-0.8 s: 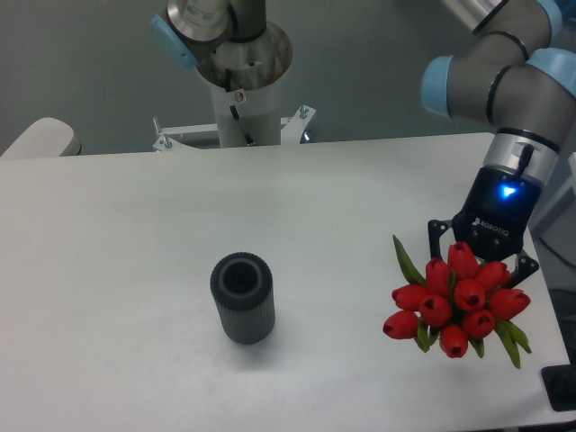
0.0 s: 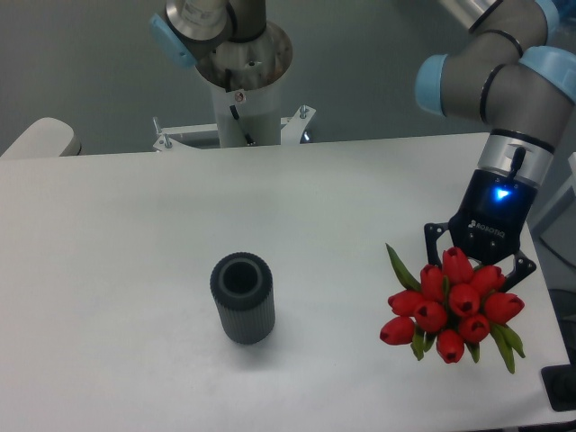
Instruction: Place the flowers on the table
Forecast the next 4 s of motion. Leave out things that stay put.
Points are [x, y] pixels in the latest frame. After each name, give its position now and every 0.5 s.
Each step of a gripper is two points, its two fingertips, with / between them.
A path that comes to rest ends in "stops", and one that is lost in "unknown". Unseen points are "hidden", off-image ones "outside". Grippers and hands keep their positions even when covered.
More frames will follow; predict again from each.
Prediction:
red tulip bouquet: [454, 304] [446, 311] [426, 313] [402, 296] [385, 286] [380, 293] [381, 302] stops
gripper: [461, 319]/[437, 308] [470, 312]/[447, 304] [454, 302]/[433, 295] [422, 284]/[406, 276] [401, 277]/[386, 268] [396, 279]/[381, 269] [426, 292]/[382, 268] [431, 312]/[381, 288] [483, 298]/[429, 267]

